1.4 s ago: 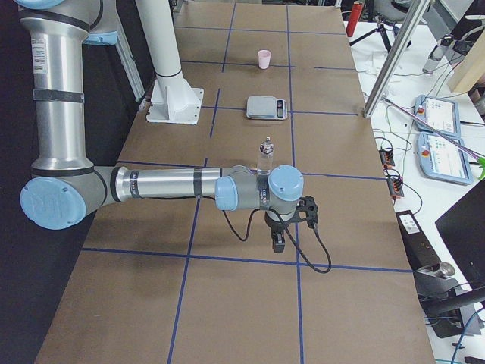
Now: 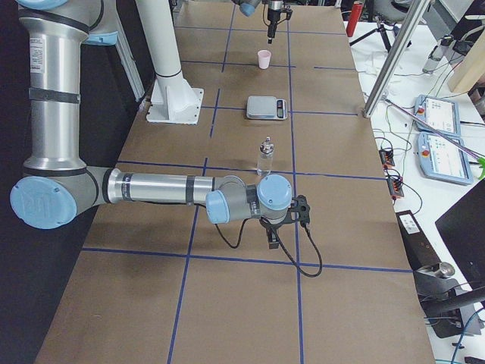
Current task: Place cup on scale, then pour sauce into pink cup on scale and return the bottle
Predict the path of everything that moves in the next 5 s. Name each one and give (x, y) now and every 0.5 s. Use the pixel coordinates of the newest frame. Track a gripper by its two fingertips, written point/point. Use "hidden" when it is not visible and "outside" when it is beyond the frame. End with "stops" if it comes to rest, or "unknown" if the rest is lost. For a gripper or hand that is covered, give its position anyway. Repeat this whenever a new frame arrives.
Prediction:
pink cup: (264, 59) (264, 59) (264, 59) (263, 59) (265, 61) (270, 65) (269, 82) (267, 95) stops
robot's left gripper: (271, 40)/(268, 45) (268, 46)/(265, 52) (265, 50)/(262, 55) (263, 54)/(261, 58) (263, 56)/(263, 56) (270, 59)/(270, 59) (268, 79)/(268, 79) (266, 92)/(266, 92) (265, 93)/(265, 94) (266, 76)/(267, 79) (279, 47)/(279, 49)
robot's right gripper: (269, 215)/(272, 241) (268, 217)/(271, 243) (269, 218)/(272, 244) (269, 218)/(272, 244) (270, 217)/(273, 242) (271, 216)/(274, 241) (272, 212)/(276, 237) (272, 210)/(276, 235) (272, 210)/(276, 235) (274, 199)/(278, 223) (265, 168)/(266, 189)

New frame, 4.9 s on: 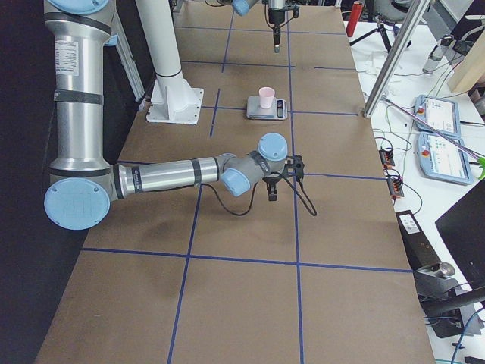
robot's left gripper: (276, 52)/(276, 54) (286, 37)/(286, 40) (290, 31)/(290, 34) (293, 25)/(293, 28) stops
robot's right gripper: (270, 175)/(271, 196) (246, 151)/(247, 170) (247, 146)/(247, 163) (250, 147)/(250, 162) (252, 150)/(251, 165) (257, 148)/(256, 163) (262, 148)/(261, 163) (262, 151)/(262, 167) (262, 152)/(262, 167) (263, 153)/(264, 168) (265, 157)/(265, 172)

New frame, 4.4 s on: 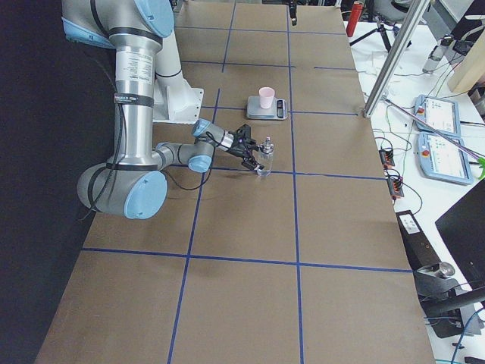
clear glass sauce bottle: (265, 158) (265, 158) (265, 158) (266, 157) (269, 150) (271, 138) (274, 121) (274, 114) (273, 110) (272, 108) (269, 109)
robot's right gripper: (263, 153)/(264, 168) (265, 157)/(265, 172) (268, 155)/(268, 170) (269, 155)/(270, 169) (273, 154)/(273, 164) (276, 143)/(277, 152) (278, 127)/(280, 134) (277, 115)/(280, 119) (275, 112)/(279, 112) (274, 119)/(278, 114) (273, 118)/(277, 111)

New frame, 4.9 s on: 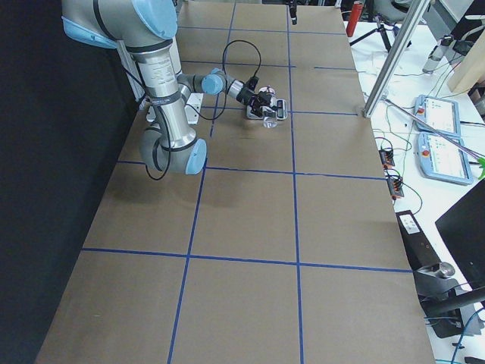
clear glass sauce bottle: (269, 109) (270, 110) (271, 110) (272, 108) (274, 105) (275, 102) (277, 100) (278, 98) (279, 96) (277, 98) (274, 101)
robot's right gripper: (273, 118)/(277, 111) (273, 118)/(277, 109) (275, 117)/(279, 108) (276, 117)/(281, 106) (277, 114)/(283, 103) (279, 111)/(284, 99) (282, 109)/(286, 96) (283, 106)/(288, 92) (283, 105)/(288, 92) (283, 105)/(287, 93) (279, 112)/(282, 103)

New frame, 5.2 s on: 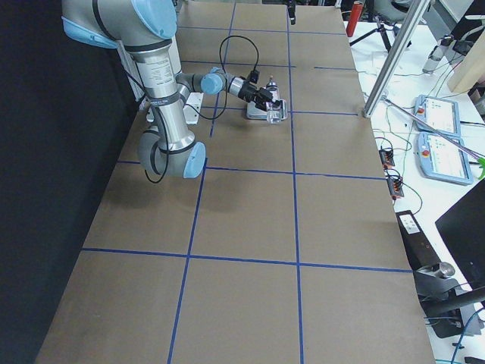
clear glass sauce bottle: (273, 102) (271, 111) (268, 127) (264, 145) (263, 149) (262, 152) stops
robot's right gripper: (278, 112)/(280, 106) (276, 116)/(276, 118) (275, 129)/(273, 137) (272, 146)/(270, 156) (270, 151)/(268, 161) (269, 152)/(267, 162) (268, 150)/(265, 163) (265, 149)/(262, 163) (262, 146)/(259, 161) (254, 147)/(252, 161) (243, 162)/(242, 177)

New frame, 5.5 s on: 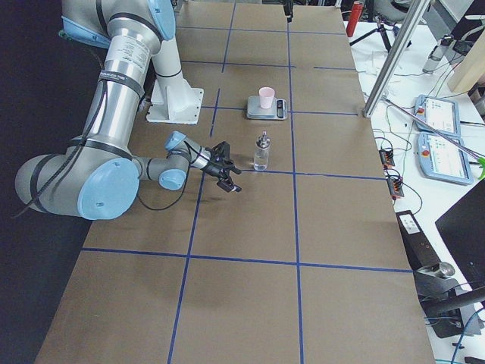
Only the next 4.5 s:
robot's left gripper: (290, 19)/(288, 23) (298, 5)/(296, 10) outside outside outside stops
robot's right gripper: (241, 174)/(241, 190) (254, 185)/(256, 202) (282, 200)/(287, 221) (287, 207)/(292, 232) (280, 207)/(282, 233) (283, 204)/(284, 230) (274, 210)/(275, 235) stops

